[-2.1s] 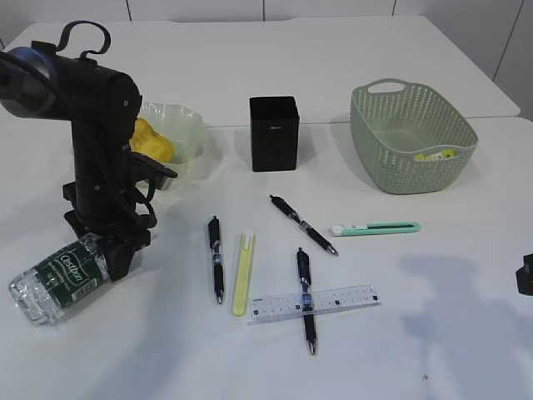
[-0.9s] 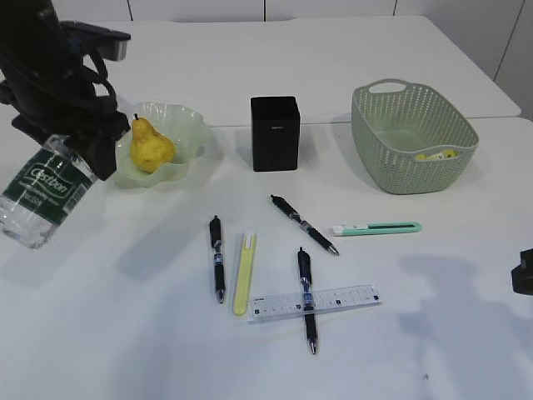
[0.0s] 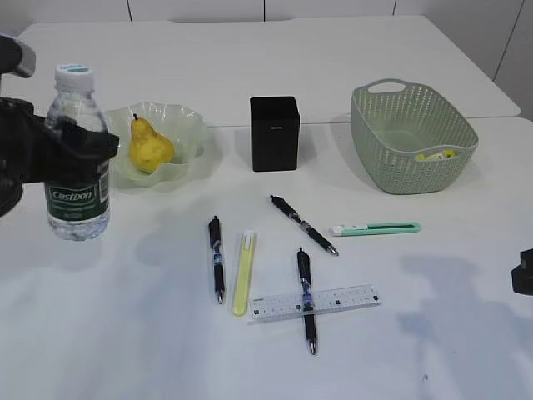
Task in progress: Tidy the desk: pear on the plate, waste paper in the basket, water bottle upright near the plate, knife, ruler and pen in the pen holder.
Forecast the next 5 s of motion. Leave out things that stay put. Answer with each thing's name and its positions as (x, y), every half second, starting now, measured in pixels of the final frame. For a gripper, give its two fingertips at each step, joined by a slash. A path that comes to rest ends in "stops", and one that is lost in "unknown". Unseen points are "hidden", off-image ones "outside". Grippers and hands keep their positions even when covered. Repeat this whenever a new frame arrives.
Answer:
clear water bottle with green label: (77, 158) (60, 149) (88, 165) (93, 166) (97, 177) (99, 177) (104, 178) (110, 180) stops
robot's left gripper: (78, 134)/(111, 143) (57, 130)/(89, 131) (85, 143)/(114, 145) (90, 150)/(119, 152) (94, 160)/(123, 162) (94, 161)/(123, 160) (101, 162)/(131, 161) (104, 163)/(136, 162) (107, 165)/(139, 168) (100, 170)/(138, 176) (84, 140)/(126, 145)

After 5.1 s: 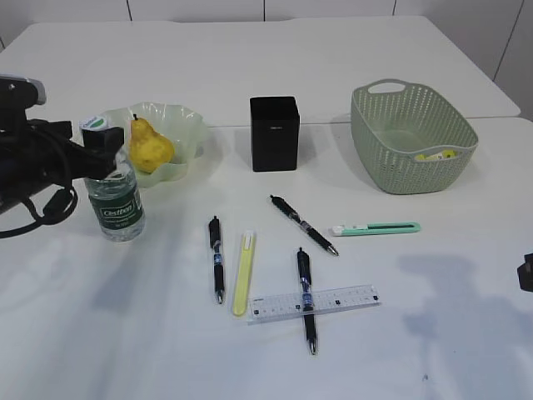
robot's left gripper: (80, 132)/(123, 138) (63, 98)/(108, 103) (36, 68)/(85, 73) outside/(46, 41) outside/(19, 44) outside outside outside outside outside outside
robot's right gripper: (525, 282)/outside (528, 293)/outside (529, 295)/outside (531, 261)/outside outside (494, 198)/(531, 188) (463, 173)/(494, 161) (416, 169)/(423, 142) (400, 204)/(398, 177) (382, 210)/(376, 183) (369, 225)/(362, 198)

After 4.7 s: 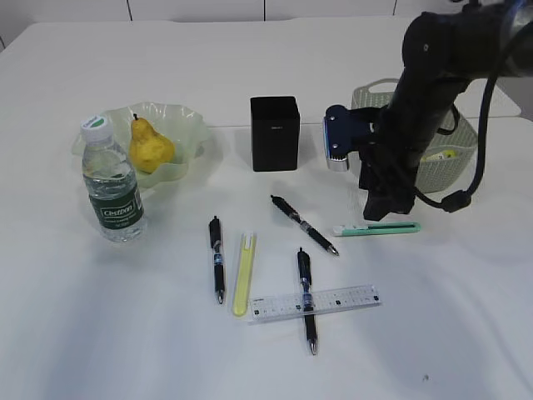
green utility knife: (376, 228) (376, 228) (376, 228) (376, 228) (377, 230) (377, 232) (377, 233) (378, 233) (382, 237) (379, 238) (377, 242)
robot's right gripper: (372, 217)/(367, 190) (365, 223)/(358, 197) (364, 242)/(357, 216) (364, 246)/(356, 221) (365, 253)/(358, 227) (362, 256)/(356, 231) (361, 257)/(356, 232) (360, 255)/(355, 231) (357, 247)/(355, 236) (350, 237)/(351, 227) (347, 239)/(350, 229)

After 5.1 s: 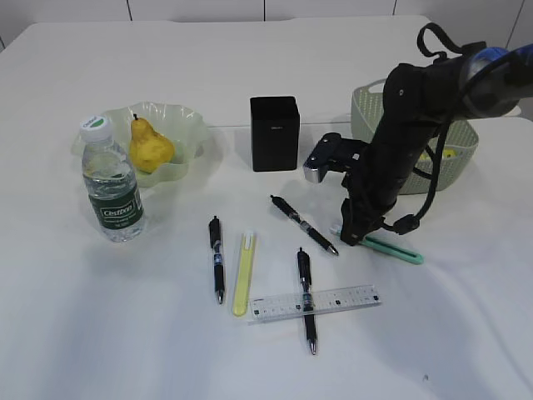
green utility knife: (377, 244) (374, 246) (352, 231) (343, 228) (334, 226) (331, 225) (331, 225) (331, 225) (331, 225) (337, 224) (337, 211)
robot's right gripper: (348, 241)/(351, 232) (348, 240)/(352, 232) (331, 203)/(339, 198) (328, 196)/(335, 190) (320, 206)/(328, 201) (312, 197)/(324, 189) (307, 197)/(320, 189) (307, 204)/(319, 196) (310, 210)/(322, 201) (316, 219)/(328, 210) (332, 223)/(338, 219)

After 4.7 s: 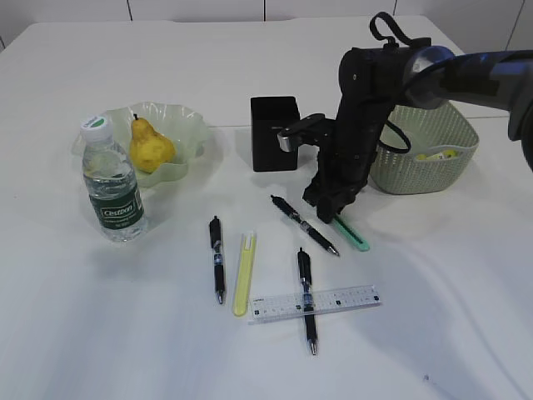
green utility knife: (341, 224) (335, 204) (329, 186) (310, 148) (286, 87) (277, 40) (273, 45) (269, 51) (272, 68) (270, 81) (268, 95)
robot's right gripper: (324, 220)/(334, 212) (331, 220)/(337, 216) (314, 179)/(321, 176) (293, 137)/(300, 136) (275, 68)/(282, 67) (269, 26)/(277, 24) (265, 37)/(273, 35) (264, 41)/(272, 39) (259, 61)/(266, 58) (258, 73)/(266, 71) (262, 82)/(270, 80)

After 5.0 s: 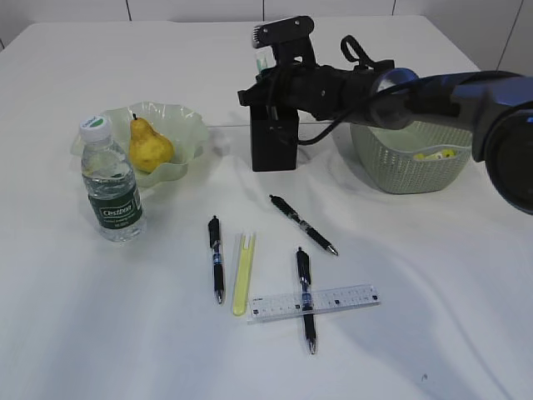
green utility knife: (268, 95) (272, 102) (274, 107) (274, 110) (271, 117) (266, 126) stops
robot's right gripper: (262, 82)/(270, 80) (266, 93)/(273, 90) (269, 90)/(277, 88) (269, 91)/(277, 88) (266, 99)/(279, 95) (264, 101)/(278, 98) (257, 103)/(271, 99) (275, 102)/(289, 97) (329, 160)/(345, 155) (307, 169)/(325, 169) (272, 238)/(292, 238)

